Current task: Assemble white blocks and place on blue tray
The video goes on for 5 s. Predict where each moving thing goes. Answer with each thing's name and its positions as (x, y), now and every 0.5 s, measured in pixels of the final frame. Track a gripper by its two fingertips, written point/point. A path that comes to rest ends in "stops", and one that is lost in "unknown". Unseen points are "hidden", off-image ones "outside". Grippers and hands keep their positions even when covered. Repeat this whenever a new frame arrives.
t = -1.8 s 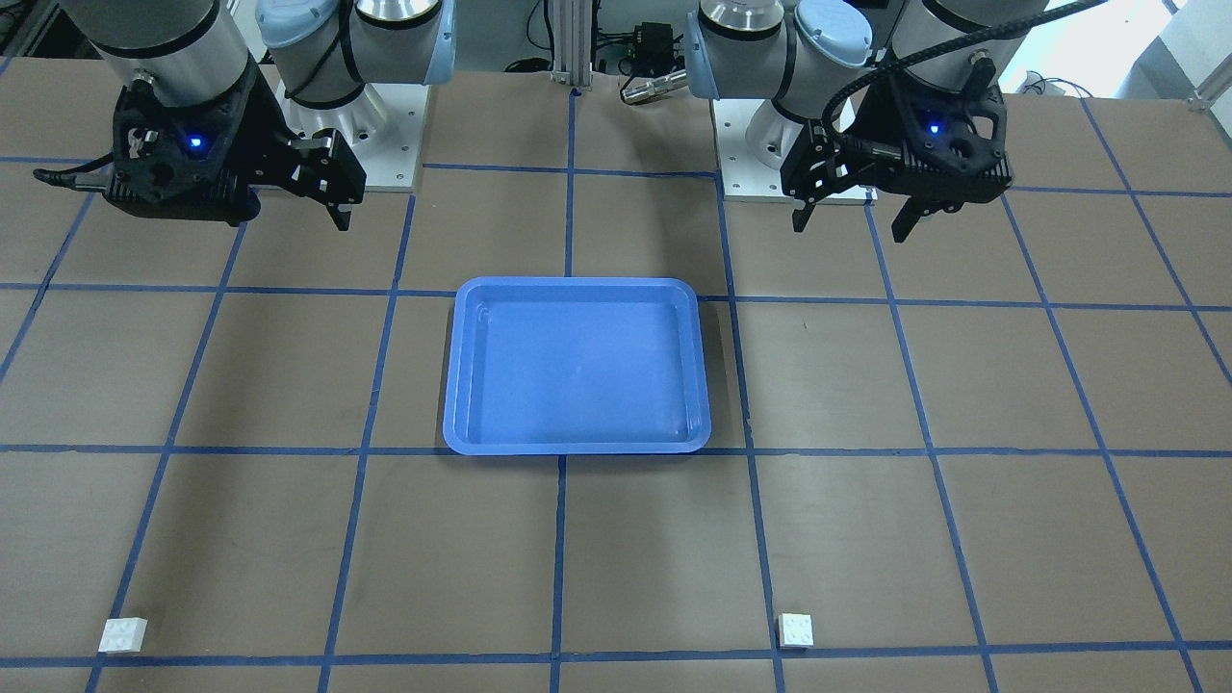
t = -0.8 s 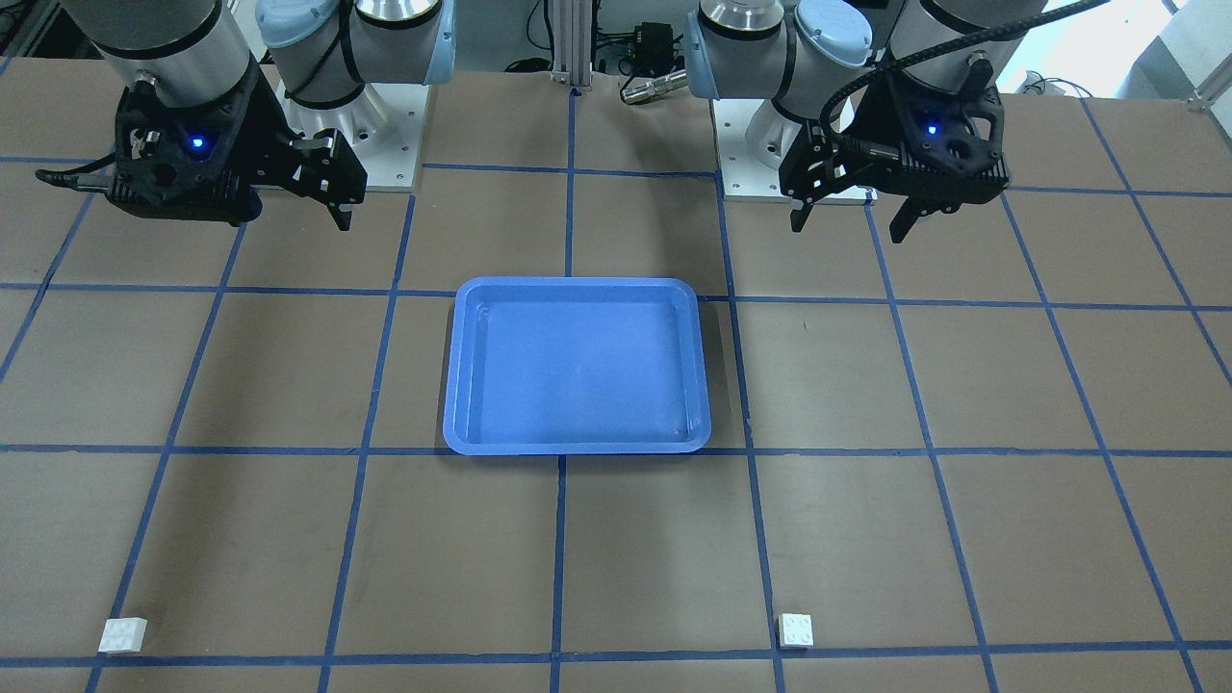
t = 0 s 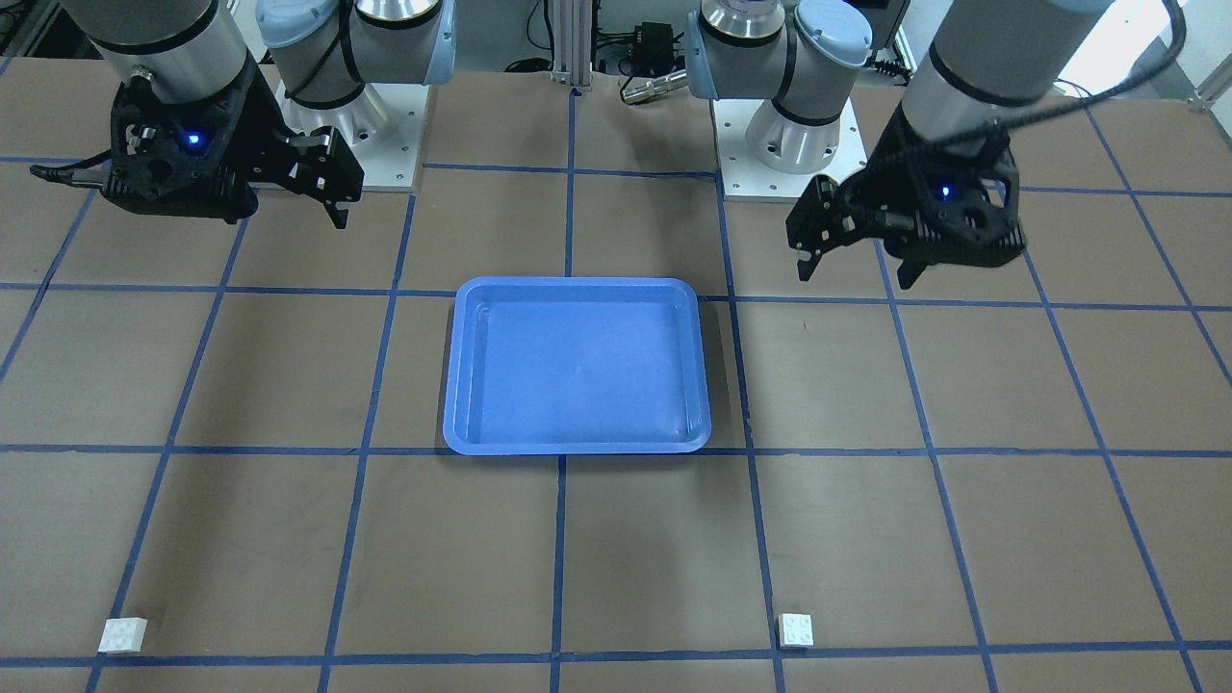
white block: (795, 629) (795, 629) (795, 629) (795, 629) (795, 629) (795, 629) (802, 631) (792, 586) (772, 515) (753, 444) (715, 394)
robot's left gripper: (895, 284)/(804, 277) (895, 447)/(806, 443) (870, 570)/(788, 567) (847, 621)/(771, 615) (838, 629)/(764, 622) (834, 635)/(768, 628) (815, 637)/(786, 634) (816, 618)/(786, 614) (807, 532)/(776, 528) (765, 450)/(735, 448) (733, 386)/(703, 384)
robot's right gripper: (341, 222)/(243, 219) (332, 222)/(232, 218) (338, 221)/(239, 218) (337, 222)/(237, 220) (320, 227)/(218, 237) (256, 247)/(157, 282) (202, 297)/(107, 349) (177, 335)/(95, 404) (105, 405)/(36, 486) (79, 455)/(33, 540) (81, 505)/(35, 590)

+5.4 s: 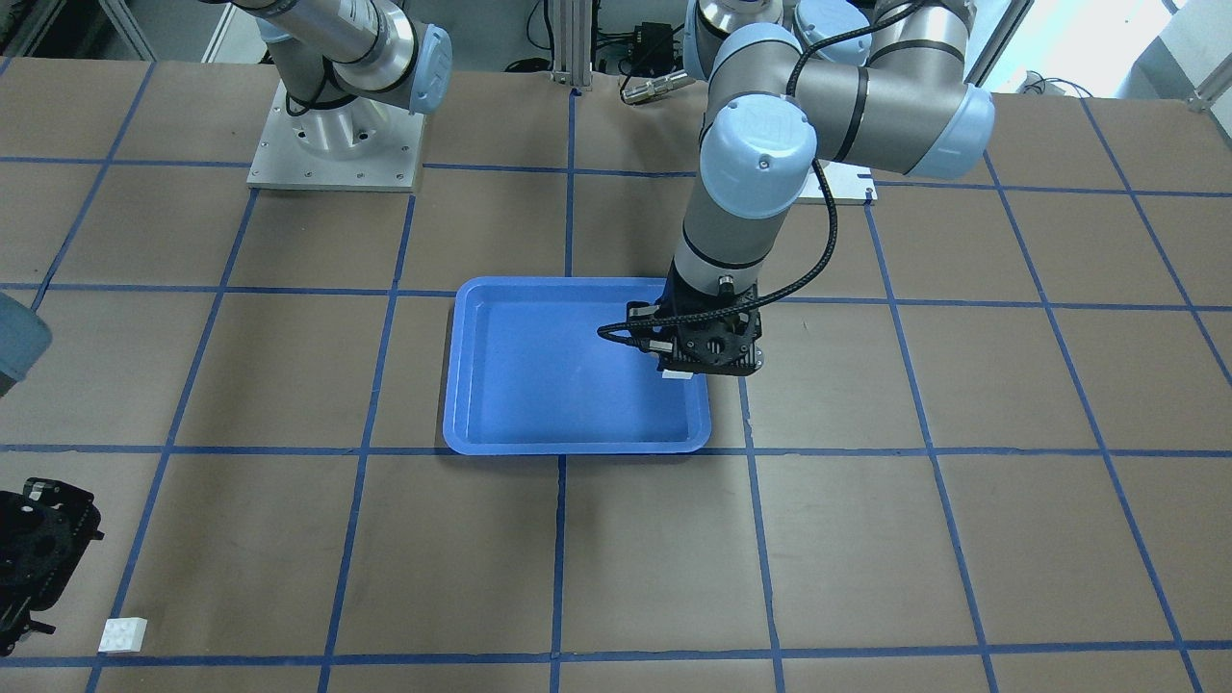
white block: (676, 366) hidden hidden hidden (599, 350) (600, 353) stops
white block: (123, 635) (123, 635) (123, 635) (123, 635) (123, 635) (142, 615) (165, 591) (188, 566) (223, 521) (258, 476) (294, 436)
robot's left gripper: (691, 368)/(662, 366) (650, 348)/(623, 347) (631, 347)/(604, 345) (615, 353)/(589, 352) (609, 355)/(584, 354) (610, 354)/(586, 353) (618, 359)/(593, 358) (616, 363)/(591, 363) (621, 363)/(585, 363) (639, 359)/(574, 355) (651, 358)/(585, 348)
robot's right gripper: (97, 539)/(52, 624) (108, 555)/(66, 640) (118, 586)/(76, 671) (140, 584)/(103, 667) (143, 588)/(111, 664) (128, 608)/(114, 640) (135, 591)/(122, 624) (186, 551)/(176, 584) (234, 511)/(225, 544) (257, 463)/(248, 496) (290, 416)/(281, 447)

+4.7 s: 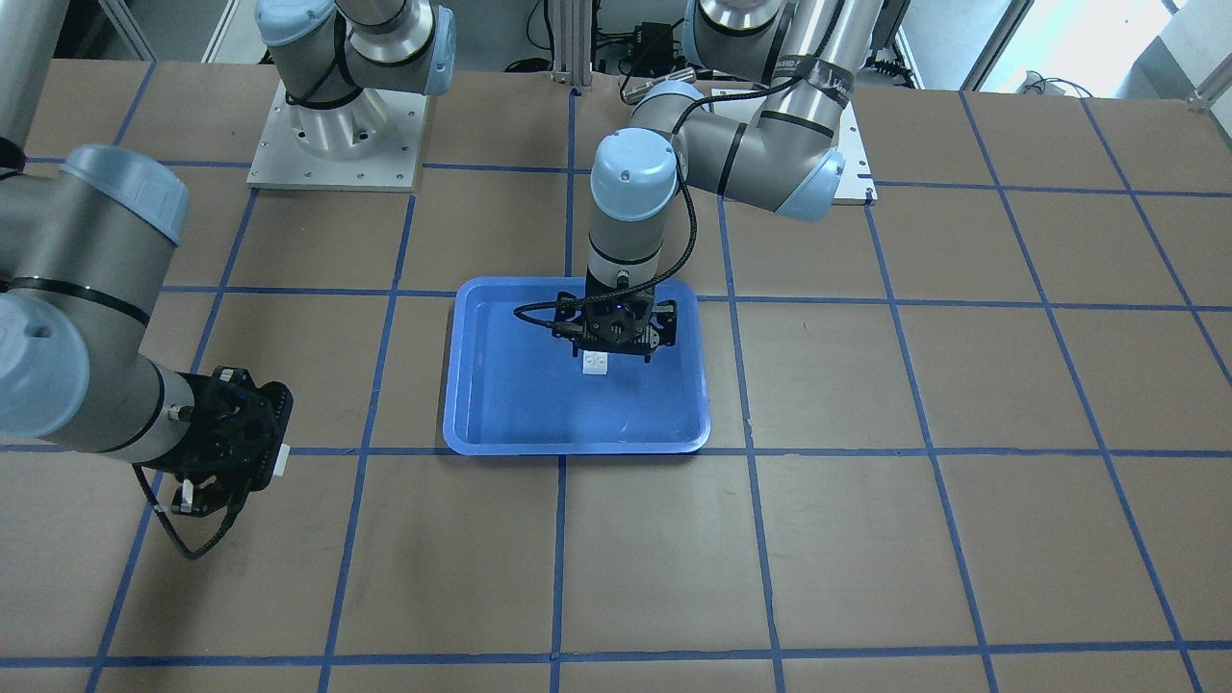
white block: (271, 458) (309, 422) (346, 385) (402, 370) (462, 360) (505, 357) (532, 359) (543, 364) (549, 363) (555, 362) (562, 361)
robot's left gripper: (643, 359)/(578, 354) (658, 354)/(593, 339) (674, 344)/(612, 323) (683, 348)/(622, 328) (697, 354)/(636, 336) (702, 358)/(641, 338) (699, 353)/(639, 334) (708, 352)/(649, 333) (711, 351)/(652, 332) stops
robot's right gripper: (269, 442)/(260, 473) (305, 400)/(296, 431) (352, 371)/(345, 400) (417, 355)/(410, 382) (465, 344)/(458, 370) (500, 343)/(495, 368) (526, 346)/(523, 370) (536, 353)/(533, 377) (545, 352)/(541, 375) (547, 351)/(544, 374) (559, 350)/(556, 372)

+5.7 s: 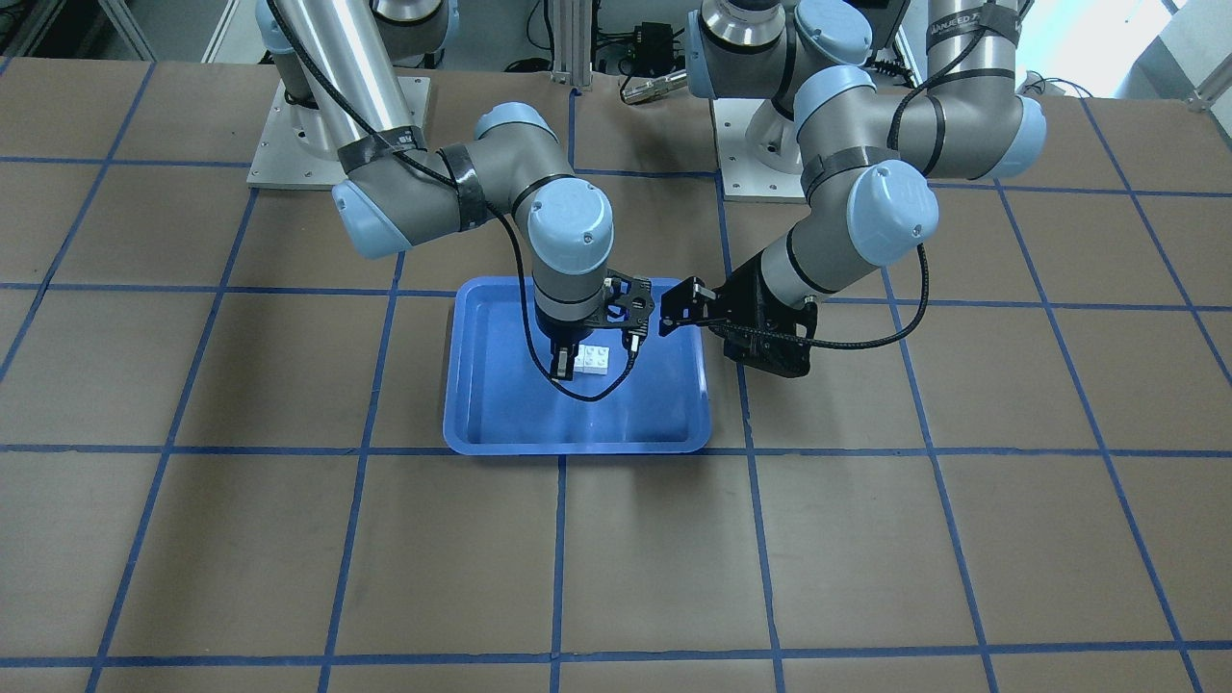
robot's left gripper: (721, 349)/(662, 331) (727, 345)/(669, 326) (728, 344)/(670, 325) (728, 344)/(670, 325) (741, 341)/(679, 321) (832, 300)/(753, 282) (906, 276)/(813, 265) (914, 288)/(820, 277) stops
robot's right gripper: (567, 343)/(564, 366) (567, 343)/(564, 365) (567, 342)/(564, 366) (568, 334)/(563, 371) (559, 336)/(552, 382) (507, 321)/(479, 376) (469, 313)/(395, 349) (396, 292)/(308, 297) (359, 240)/(270, 231) (355, 222)/(266, 211) (355, 221)/(267, 210)

